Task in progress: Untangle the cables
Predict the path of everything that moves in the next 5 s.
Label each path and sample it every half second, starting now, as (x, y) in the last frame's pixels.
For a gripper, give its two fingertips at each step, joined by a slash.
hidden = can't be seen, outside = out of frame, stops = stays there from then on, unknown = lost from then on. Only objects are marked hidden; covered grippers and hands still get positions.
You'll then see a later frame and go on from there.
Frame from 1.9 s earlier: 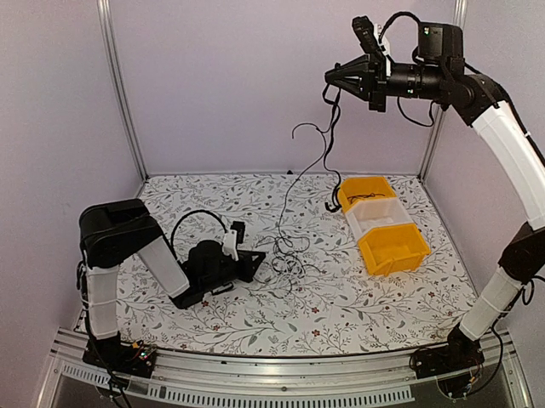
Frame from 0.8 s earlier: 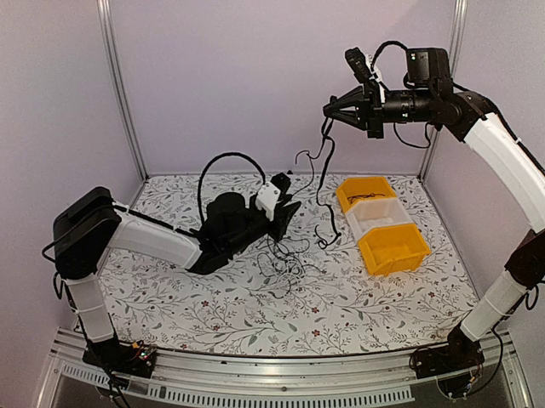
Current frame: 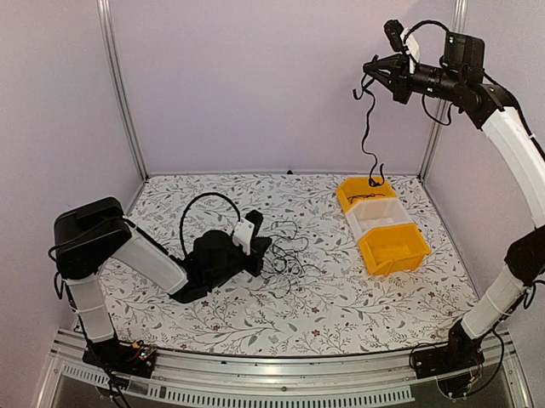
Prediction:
thick black cable: (369, 127) (379, 138) (378, 150) (378, 168) (383, 152) (379, 167) (374, 187) (370, 191) (368, 191) (367, 191) hidden
thin black cable: (287, 248) (289, 251) (290, 252) (290, 252) (292, 252) (293, 253) (293, 253) (294, 254) (293, 254) (297, 250) (300, 249)
robot's left gripper: (270, 241)/(271, 241) (278, 245)/(278, 246) (282, 249)/(282, 249) (283, 249)/(283, 250) (284, 249)/(285, 249) (285, 251)/(285, 251) (286, 253)/(286, 253) (286, 255)/(287, 256) (285, 256)/(286, 256) (290, 244)/(290, 245) (292, 239)/(293, 239)
robot's right gripper: (366, 69)/(366, 69) (388, 86)/(389, 86) (382, 94)/(383, 93) (380, 139)/(380, 139) (387, 104)/(388, 104) (384, 123)/(384, 123) (379, 159)/(380, 159) (371, 179)/(371, 179) (368, 178)/(379, 175) (330, 207)/(335, 194) (308, 234)/(311, 223)

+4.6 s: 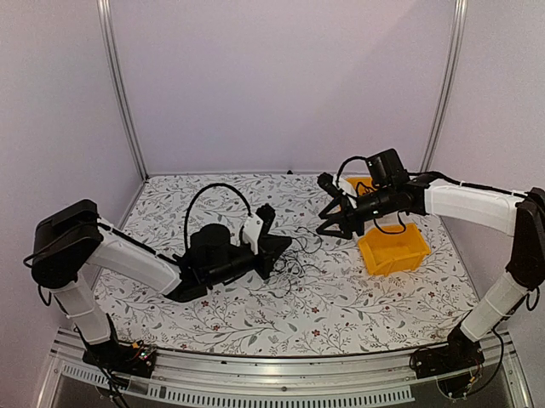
thin black cable: (299, 248) (301, 248) (307, 228) (328, 163) (346, 150) (364, 150) (368, 150) (363, 154) (379, 146) (392, 121) (399, 123)
robot's left gripper: (290, 241)/(291, 242) (292, 239)/(293, 240) (293, 250)/(293, 250) (292, 225)/(293, 225) (279, 241)/(280, 242) (271, 251)/(273, 252) (263, 242)/(272, 248) (298, 227)/(310, 238) (305, 235)/(315, 243) (292, 246)/(303, 253) (289, 250)/(299, 257)
robot's right gripper: (319, 230)/(322, 216) (305, 233)/(307, 227) (307, 169)/(307, 169) (377, 50)/(377, 50) (406, 18)/(406, 18) outside outside (396, 28)/(396, 27) (400, 23)/(401, 23) outside (404, 0)/(405, 0)

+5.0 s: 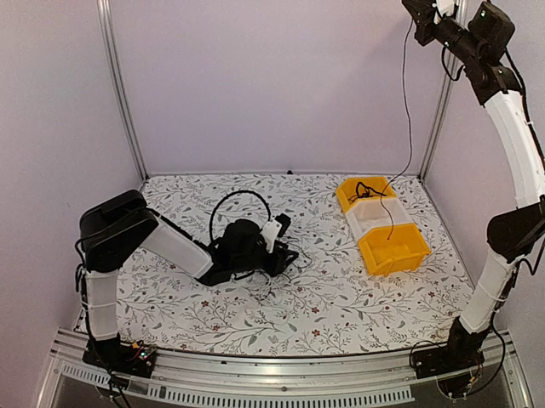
thin black cable: (400, 124) (382, 98) (382, 137) (406, 131) (407, 142) (389, 149) (370, 150) (376, 158) (378, 164) (374, 176) (368, 194)
robot's left gripper: (288, 249)/(297, 256) (300, 262)/(309, 270) (302, 263)/(311, 272) (302, 264)/(311, 273) (304, 267)/(313, 276) (306, 266)/(315, 275) (305, 268)/(314, 276) (304, 269)/(313, 278) (301, 273)/(310, 281) stops
robot's right gripper: (404, 1)/(405, 0) outside (410, 52)/(410, 52) (439, 30)/(439, 30) (419, 80)/(420, 80) (393, 57)/(393, 56) (383, 83)/(383, 83) (386, 86)/(386, 86) (377, 94)/(377, 94) (356, 130)/(357, 130) (364, 150)/(364, 149)

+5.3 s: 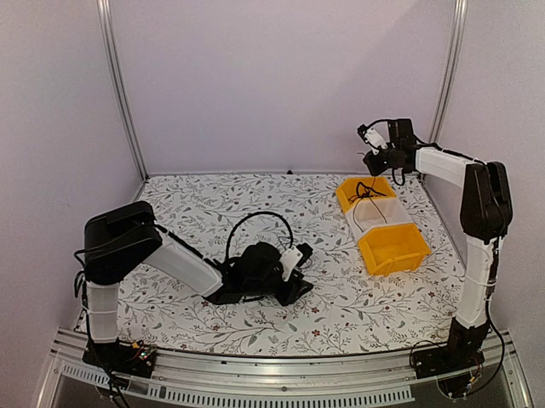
thin black cable: (368, 201) (369, 205) (371, 209) (373, 210) (374, 210) (372, 212) (373, 211) (374, 211) stops
yellow bin: (393, 249) (393, 249) (393, 249) (393, 249) (393, 249) (393, 249) (393, 249) (397, 247) (402, 245) (407, 242) (411, 241)
robot's left gripper: (303, 278)/(312, 288) (305, 278)/(314, 287) (307, 276)/(316, 286) (308, 277)/(317, 288) (311, 259)/(321, 270) (312, 252)/(323, 263) (312, 253)/(322, 264) (308, 257)/(319, 267) stops
robot's right gripper: (365, 161)/(365, 161) (364, 183)/(364, 183) (363, 190)/(367, 188) (369, 181)/(379, 176) (370, 189)/(379, 183) (372, 219)/(379, 208) (356, 199)/(362, 192) (353, 223)/(360, 219) (352, 229)/(360, 225) (362, 222)/(370, 219) (363, 219)/(373, 217)

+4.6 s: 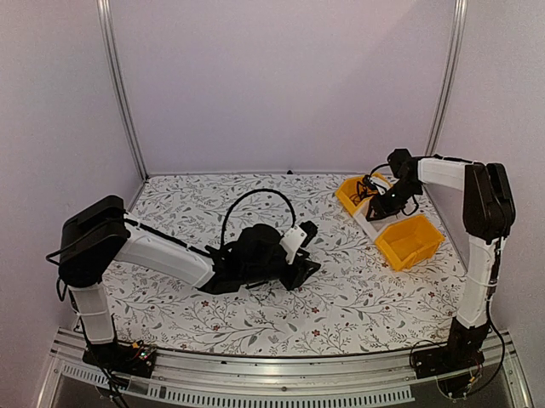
thick black cable: (364, 191) (364, 191) (360, 185) (354, 187) (350, 193) stops
yellow bin: (363, 193) (363, 193) (358, 189) (351, 190) (349, 195) stops
white bin: (384, 215) (385, 214) (382, 209) (377, 211) (374, 216) stops
robot's left gripper: (308, 256)/(319, 267) (308, 256)/(319, 267) (308, 256)/(319, 267) (309, 258)/(320, 269) (313, 223)/(325, 226) (309, 229)/(321, 230) (305, 235)/(317, 236) stops
robot's right gripper: (367, 219)/(374, 217) (361, 224)/(372, 222) (361, 220)/(366, 219) (356, 217)/(362, 217) (352, 216)/(357, 217) (351, 217)/(360, 216) (349, 216)/(357, 216) (351, 217)/(360, 217) (349, 218)/(358, 219) (351, 217)/(354, 217) (352, 216)/(354, 216)

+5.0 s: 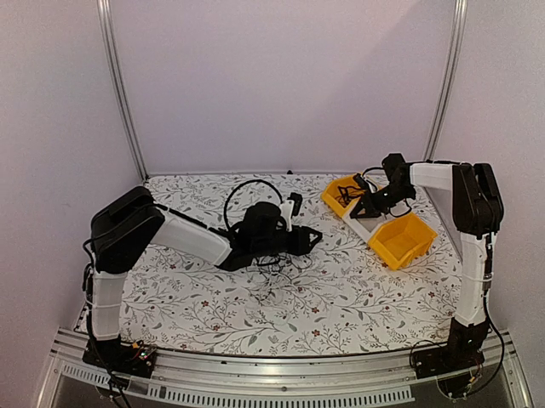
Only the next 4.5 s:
thin black cable: (370, 212) (364, 195) (360, 180) (358, 175) (353, 158) (348, 156) (344, 162) (340, 173) (342, 182) (345, 181)
robot's left gripper: (309, 234)/(321, 236) (312, 231)/(324, 233) (312, 233)/(324, 235) (308, 241)/(320, 243) (306, 247)/(318, 249) (305, 247)/(316, 250) (304, 246)/(316, 249) (303, 250)/(314, 253) stops
robot's right gripper: (352, 216)/(354, 216) (348, 214)/(348, 214) (351, 170)/(351, 170) (347, 161)/(347, 161) (344, 138)/(345, 138) (330, 147)/(330, 147) (335, 181)/(335, 180) (341, 184)/(341, 184) (350, 195)/(350, 195) (355, 192)/(355, 192)

